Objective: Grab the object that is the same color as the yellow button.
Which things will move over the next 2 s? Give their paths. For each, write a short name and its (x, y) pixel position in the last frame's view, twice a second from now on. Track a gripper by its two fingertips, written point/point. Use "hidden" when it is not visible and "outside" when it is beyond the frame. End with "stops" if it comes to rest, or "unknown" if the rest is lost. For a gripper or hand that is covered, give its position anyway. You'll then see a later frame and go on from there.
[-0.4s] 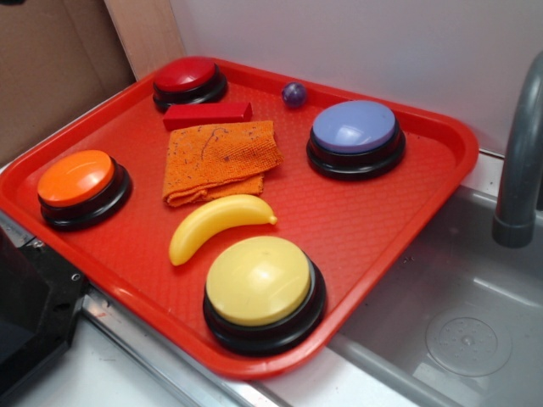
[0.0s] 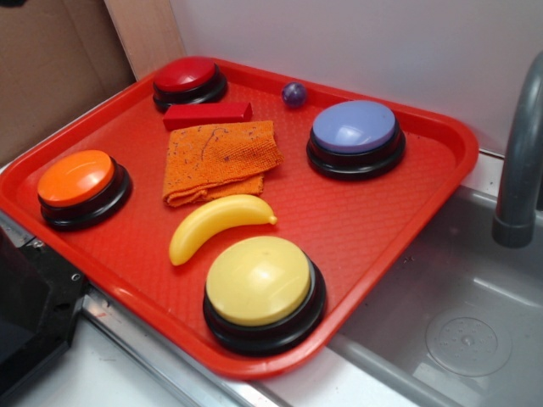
robot's right gripper: outside/(35, 23) (93, 86)/(136, 106) (162, 167)/(206, 191) (200, 221)/(243, 247) (204, 234)/(244, 257)

